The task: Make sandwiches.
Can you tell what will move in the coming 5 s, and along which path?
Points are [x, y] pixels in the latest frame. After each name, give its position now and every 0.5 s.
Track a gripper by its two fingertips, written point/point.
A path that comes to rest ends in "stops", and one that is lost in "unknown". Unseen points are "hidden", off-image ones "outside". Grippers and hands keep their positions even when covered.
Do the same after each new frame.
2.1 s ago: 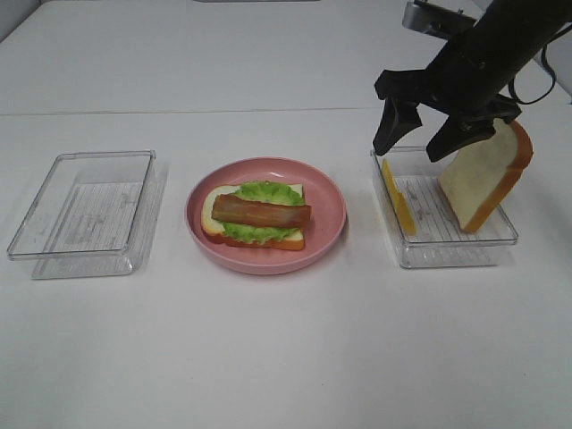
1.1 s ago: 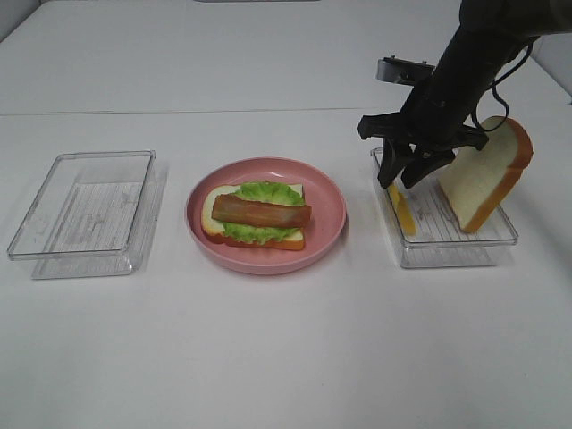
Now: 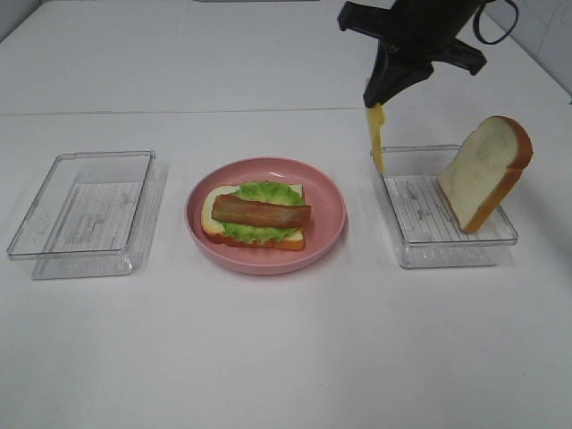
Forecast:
yellow cheese slice: [375, 131] [234, 154] [212, 177] [220, 186] [227, 194] [246, 203] [257, 208] stops
black robot gripper: [367, 105]/[373, 106] [228, 125]/[234, 127] [207, 151]/[213, 154] [219, 165]/[224, 167] [237, 185]/[242, 187] [265, 197]/[269, 199] [274, 200]/[287, 200] [291, 181]/[325, 181] [362, 131]/[414, 128] [433, 80]/[503, 75] [482, 116]/[546, 120]

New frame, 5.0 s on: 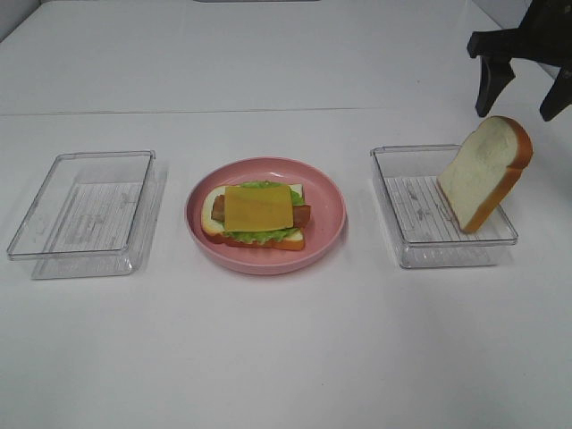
white bread slice: [485, 173] [485, 173] [476, 164] [450, 55] [336, 104] [277, 144] [262, 168] [246, 183] [246, 192] [251, 197] [256, 202]
black robot gripper: [482, 116]/[546, 120] [468, 160]/[526, 157] [475, 150]/[499, 145] [460, 27]/[480, 29] [345, 86]/[361, 97] [287, 132]/[298, 145] [272, 157]/[283, 170] [256, 171]/[266, 184] [256, 178]/[273, 193] [259, 179]/[291, 197] [263, 181]/[308, 202]

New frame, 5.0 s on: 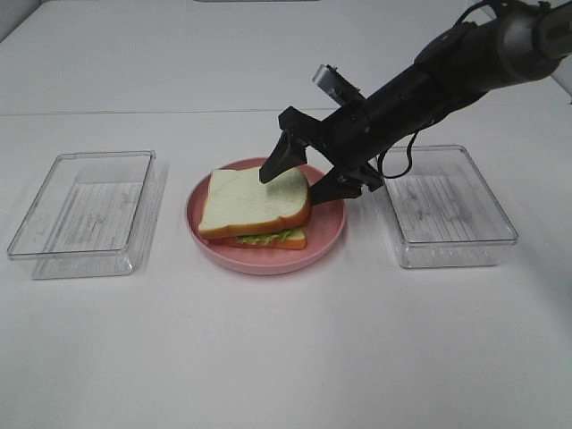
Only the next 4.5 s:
black robot gripper: [263, 181]/[308, 202] [329, 161]/[384, 167] [433, 115]/[500, 98] outside outside outside outside outside outside outside

